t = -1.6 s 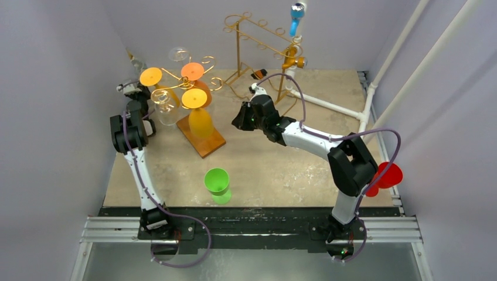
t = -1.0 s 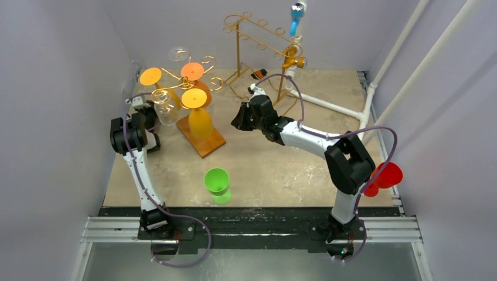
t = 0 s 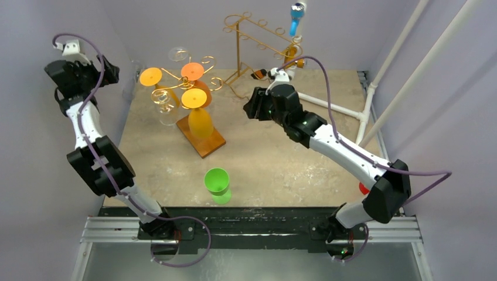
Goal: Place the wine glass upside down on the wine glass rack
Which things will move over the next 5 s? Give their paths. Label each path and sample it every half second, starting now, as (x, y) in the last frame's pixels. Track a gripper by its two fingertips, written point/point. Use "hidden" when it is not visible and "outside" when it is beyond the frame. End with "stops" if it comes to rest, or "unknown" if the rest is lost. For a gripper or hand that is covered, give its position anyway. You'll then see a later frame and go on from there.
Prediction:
long gold wire rack: (259, 67) (259, 67) (259, 67) (259, 67) (258, 68) (241, 72) (237, 75) (235, 78) (236, 83) (241, 85) (246, 86)
robot's left gripper: (94, 72)/(118, 68) (91, 66)/(116, 65) (99, 73)/(123, 72) (99, 69)/(124, 69) (99, 66)/(124, 66) (100, 68)/(125, 68) (102, 69)/(126, 69) (102, 61)/(127, 62) (143, 40)/(167, 47) (194, 38)/(215, 49) (211, 41)/(221, 49)
robot's right gripper: (245, 106)/(256, 106) (249, 49)/(265, 47) (253, 55)/(268, 51) (253, 49)/(267, 44) (263, 46)/(266, 45) (250, 53)/(250, 52) (253, 58)/(254, 57) (245, 66)/(246, 66) (249, 74)/(249, 74) (254, 71)/(255, 71) (264, 71)/(265, 71)

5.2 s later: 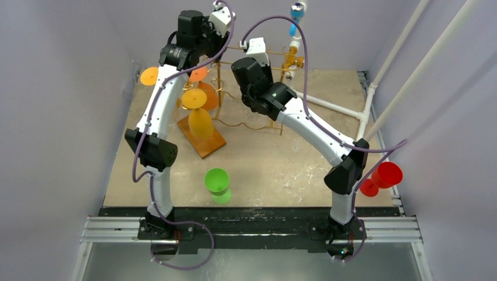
green wine glass: (218, 185) (218, 185) (218, 185) (218, 185) (218, 185) (218, 185) (218, 185) (220, 183) (233, 167) (263, 117) (254, 108)
long gold wire rack: (249, 87) (255, 91) (269, 97) (276, 101) (273, 109) stops
robot's left gripper: (217, 40)/(226, 48) (224, 40)/(232, 47) (239, 49)/(245, 56) (234, 50)/(250, 66) (213, 33)/(237, 49) (205, 45)/(229, 63) (177, 48)/(205, 69) (170, 60)/(198, 82) (176, 66)/(202, 89) (207, 87)/(220, 115) (220, 102)/(226, 117)
robot's right gripper: (267, 73)/(268, 73) (268, 77)/(269, 77) (291, 82)/(292, 82) (301, 84)/(311, 84) (276, 93)/(297, 90) (280, 110)/(302, 106) (227, 172)/(242, 162) (223, 184)/(228, 179) (243, 151)/(243, 151) (277, 108)/(277, 107) (269, 103)/(270, 102)

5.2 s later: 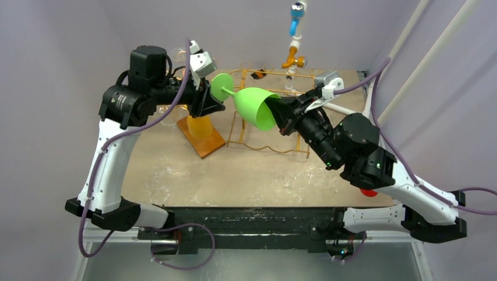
green wine glass: (249, 103) (244, 103) (232, 104) (220, 107) (212, 115) (213, 116) (239, 107) (253, 108) (262, 111) stops
robot's left gripper: (223, 101)/(225, 105) (223, 98)/(224, 100) (210, 77)/(210, 79) (191, 65)/(192, 66) (193, 78)/(193, 80) (194, 74)/(197, 83) (193, 64)/(206, 101) (181, 67)/(200, 103) stops
robot's right gripper: (265, 99)/(266, 98) (263, 99)/(263, 99) (246, 143)/(266, 123) (250, 144)/(266, 118) (201, 143)/(220, 119) (207, 144)/(219, 127) (232, 126)/(247, 114) (244, 144)/(259, 135) (249, 131)/(265, 124) (254, 130)/(270, 125) (251, 131)/(269, 126)

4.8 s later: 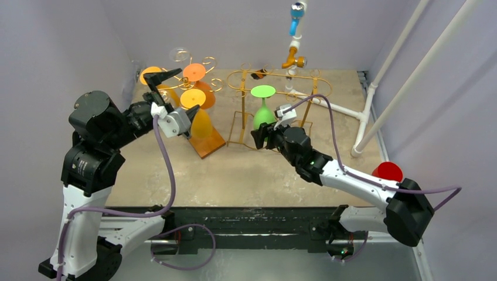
red wine glass: (383, 178) (383, 178) (383, 178) (383, 178) (383, 178) (383, 178) (378, 172) (363, 160) (345, 145) (318, 130) (272, 121)
robot's left gripper: (182, 69)/(200, 104) (183, 69)/(200, 104) (187, 71)/(203, 105) (187, 69)/(204, 104) (191, 70)/(207, 104) (195, 71)/(209, 104) (198, 74)/(211, 107) (198, 76)/(212, 109) (203, 80)/(217, 111) (203, 87)/(217, 117) (203, 105)/(218, 131)
robot's right gripper: (253, 131)/(268, 126) (252, 133)/(273, 127) (282, 125)/(306, 129) (338, 140)/(358, 156) (367, 143)/(382, 160) (374, 148)/(388, 166) (373, 158)/(375, 161) (363, 153)/(363, 153) (345, 133)/(345, 133) (318, 126)/(318, 126) (270, 114)/(270, 114)

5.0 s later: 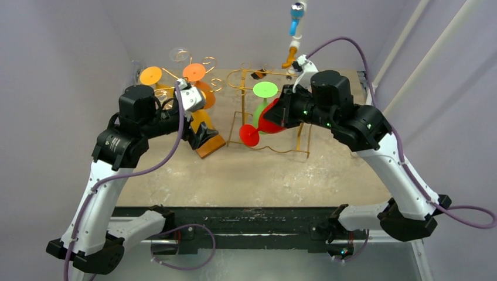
red wine glass: (268, 121) (239, 129) (232, 127) (231, 128) (219, 154) (203, 165) (203, 160) (216, 139) (259, 129) (293, 123) (291, 117)
robot's left gripper: (203, 106)/(218, 131) (212, 119)/(224, 142) (215, 129)/(220, 138) (211, 122)/(217, 134) (200, 116)/(204, 132) (189, 120)/(190, 130) (190, 119)/(190, 126) (186, 112)/(191, 126) (146, 55)/(175, 86) (129, 61)/(167, 84) (140, 67)/(174, 90)
robot's right gripper: (266, 114)/(267, 114) (237, 124)/(237, 124) (228, 127)/(229, 127) (233, 141)/(246, 129) (256, 141)/(274, 124) (197, 171)/(215, 151) (193, 181)/(209, 164) (203, 164)/(214, 152) (259, 141)/(276, 136) (279, 132)/(296, 131) (277, 126)/(295, 125)

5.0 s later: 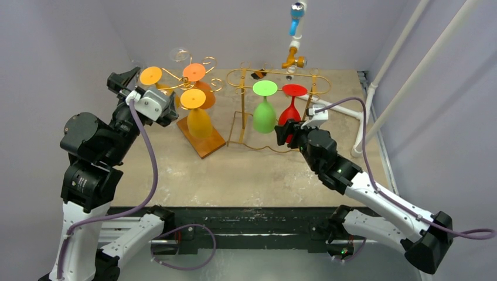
gold tree rack with wooden base: (192, 107) (192, 107) (192, 107) (192, 107) (191, 107) (183, 106) (173, 115) (166, 118) (167, 118) (167, 116) (166, 110)
yellow wine glass: (199, 116) (199, 116) (199, 116) (199, 116) (197, 115) (185, 113) (156, 123) (142, 121) (141, 116) (139, 111) (136, 100)
yellow wine glass: (162, 89) (162, 89) (162, 89) (162, 89) (161, 89) (164, 92) (191, 122) (211, 138) (207, 141) (200, 142) (205, 141)
orange wine glass: (201, 87) (201, 87) (201, 87) (201, 87) (201, 87) (203, 94) (237, 142) (285, 170) (331, 169) (339, 165) hidden
clear wine glass: (183, 68) (183, 68) (183, 68) (183, 68) (183, 68) (180, 69) (176, 80) (165, 84) hidden hidden hidden
robot's left gripper: (140, 67)/(175, 91) (145, 68)/(178, 93) (150, 75)/(181, 99) (175, 120)/(197, 140) (160, 131)/(185, 147) (70, 95)/(103, 93) (98, 111)/(125, 117) (121, 129)/(143, 135) (128, 129)/(149, 138) (136, 126)/(156, 137) (155, 138)/(174, 144)
robot's right gripper: (277, 126)/(294, 125) (275, 129)/(294, 128) (276, 130)/(298, 128) (288, 132)/(311, 135) (316, 128)/(337, 139) (332, 126)/(350, 140) (333, 128)/(351, 143) (329, 126)/(347, 140) (327, 123)/(344, 136) (327, 120)/(345, 133) (326, 117)/(345, 129)

